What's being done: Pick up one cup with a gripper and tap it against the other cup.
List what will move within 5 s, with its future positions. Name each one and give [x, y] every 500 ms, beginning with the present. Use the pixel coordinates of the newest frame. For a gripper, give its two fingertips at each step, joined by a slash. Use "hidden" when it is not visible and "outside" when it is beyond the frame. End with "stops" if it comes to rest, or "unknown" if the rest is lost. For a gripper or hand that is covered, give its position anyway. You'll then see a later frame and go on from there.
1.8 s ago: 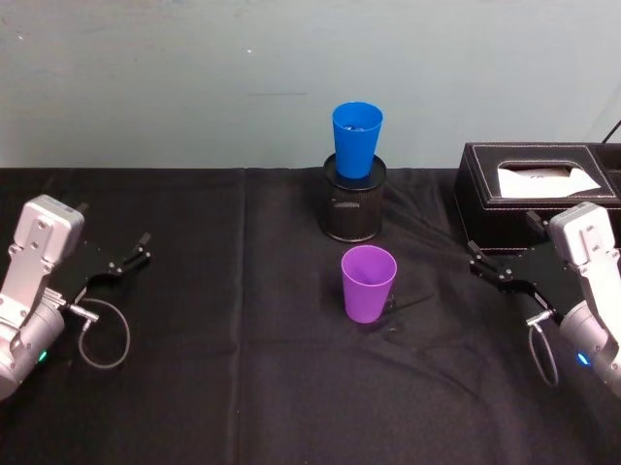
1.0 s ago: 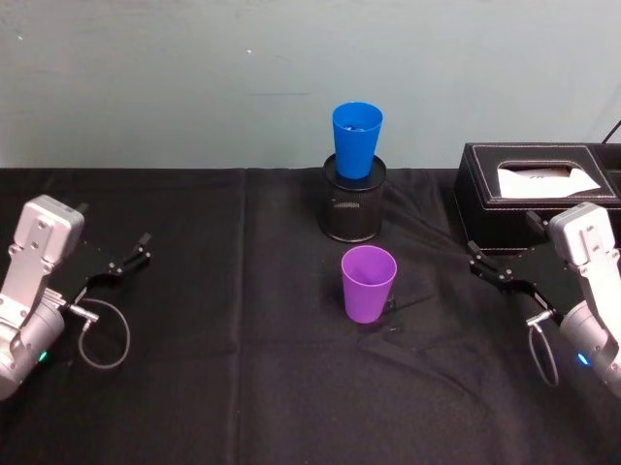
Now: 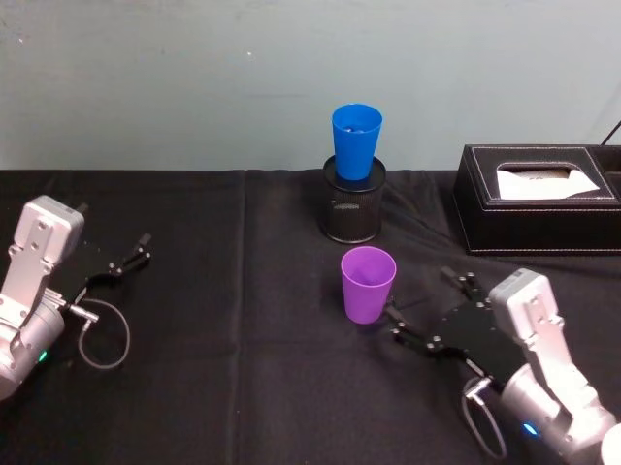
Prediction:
purple plastic cup: [368, 283] [368, 283] [368, 283] [372, 268] [380, 244] [386, 225] stops
robot's right gripper: [391, 312]/[441, 273] [355, 296]/[405, 262] [338, 281]/[388, 254] [340, 270]/[378, 250] [355, 215]/[396, 196] stops

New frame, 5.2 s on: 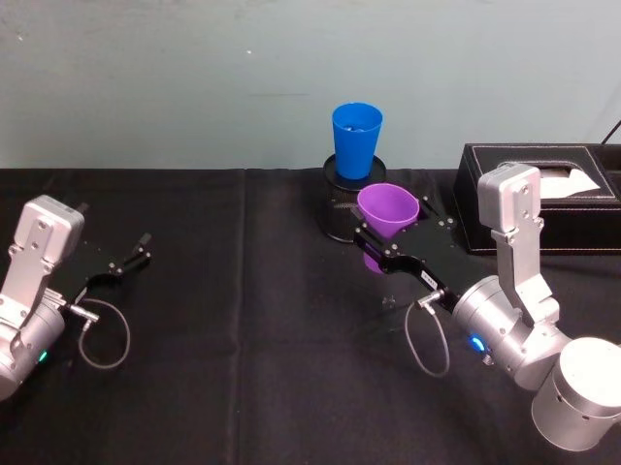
purple plastic cup: [385, 226] [385, 226] [385, 226] [385, 226] [385, 226] [385, 226] [385, 226] [383, 214] [380, 201] [376, 189] [371, 176]
robot's right gripper: [355, 214]/[396, 194] [355, 214]/[396, 194] [355, 214]/[396, 194] [355, 214]/[396, 194] [355, 214]/[396, 194] [355, 214]/[396, 194] [355, 214]/[396, 194] [355, 214]/[396, 194] [351, 185]/[390, 170] [343, 165]/[381, 153] [342, 152]/[380, 140]

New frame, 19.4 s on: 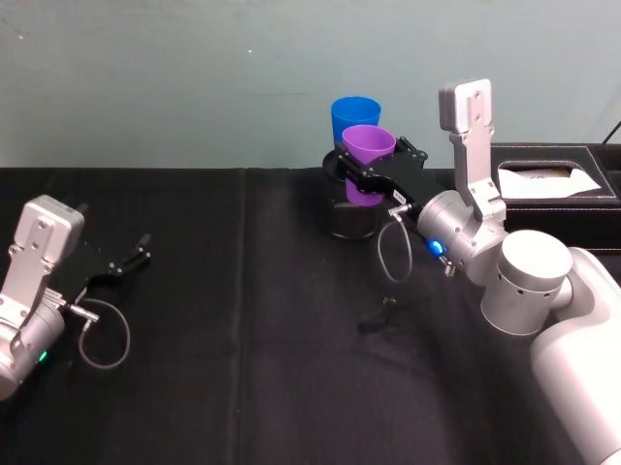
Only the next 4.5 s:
purple plastic cup: [367, 164] [367, 164] [367, 164] [367, 165] [366, 210] [360, 263] [356, 285] stops
robot's right gripper: [340, 148]/[377, 136] [340, 148]/[377, 136] [340, 148]/[377, 136] [340, 148]/[377, 136] [337, 196]/[374, 181] [332, 254]/[370, 238] [324, 269]/[369, 249] [405, 218]/[464, 207] [441, 216]/[501, 208] [439, 216]/[499, 207]

